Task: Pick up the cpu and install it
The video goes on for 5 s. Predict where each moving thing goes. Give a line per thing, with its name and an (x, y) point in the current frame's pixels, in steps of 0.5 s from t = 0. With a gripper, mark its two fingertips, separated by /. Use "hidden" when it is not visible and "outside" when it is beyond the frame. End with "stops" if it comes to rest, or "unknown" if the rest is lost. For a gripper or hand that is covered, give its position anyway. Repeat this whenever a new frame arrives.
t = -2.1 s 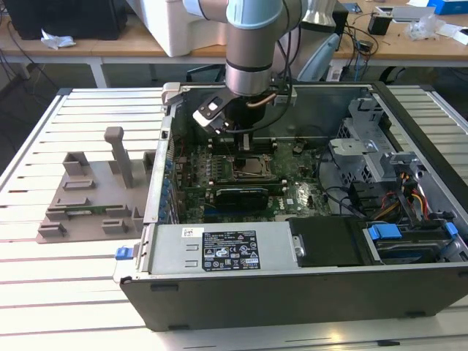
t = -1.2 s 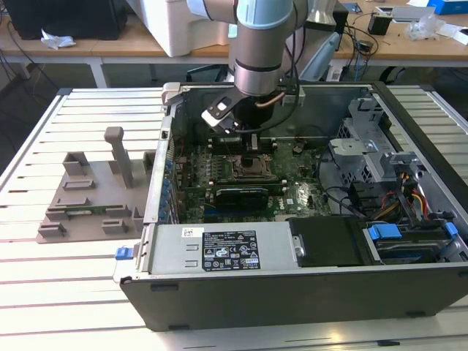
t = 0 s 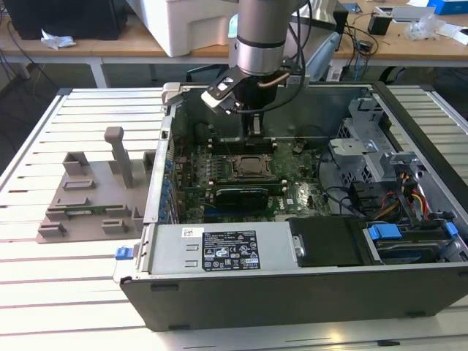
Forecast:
gripper: (248, 151)/(247, 150) (248, 146)/(248, 146) (248, 140)/(248, 140) (249, 136)/(249, 136) stops

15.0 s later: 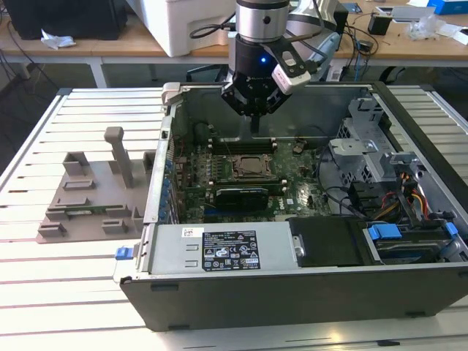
gripper: (253, 130)/(253, 130) (254, 129)/(253, 129) (254, 127)/(253, 127) (254, 124)/(254, 124) (254, 122)/(254, 122) (254, 120)/(254, 120) (249, 120)/(249, 120) (241, 121)/(240, 121) (234, 121)/(234, 121) (229, 121)/(228, 121) (226, 122)/(226, 122)

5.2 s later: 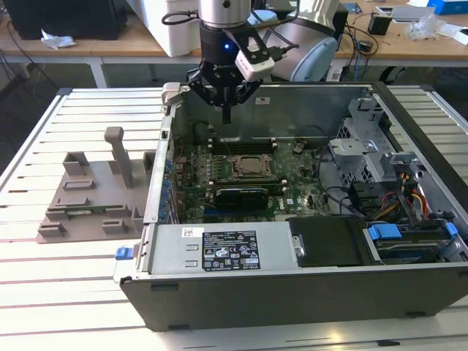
metal CPU socket lever: (228, 148) (228, 148) (228, 148) (228, 148) (228, 148) (228, 148) (229, 147) (238, 148) (247, 148) stops
gripper: (225, 122)/(225, 122) (218, 125)/(218, 125) (210, 126)/(210, 126) (208, 130)/(208, 130) (210, 131)/(209, 131) (213, 133)/(213, 133) (218, 134)/(217, 134) (226, 134)/(225, 134) (236, 134)/(236, 134) (241, 134)/(241, 134) (241, 134)/(241, 134)

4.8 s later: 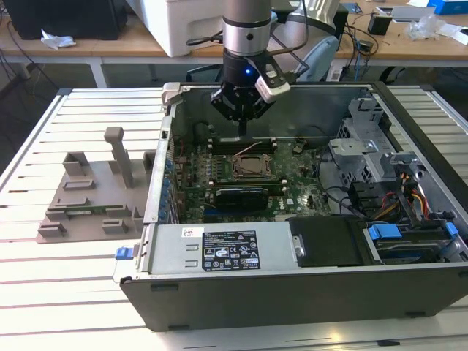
gripper: (241, 134)/(241, 134) (241, 134)/(241, 134) (242, 137)/(241, 137) (241, 140)/(241, 140) (240, 144)/(240, 144) (243, 148)/(243, 148) (256, 152)/(256, 152) stops

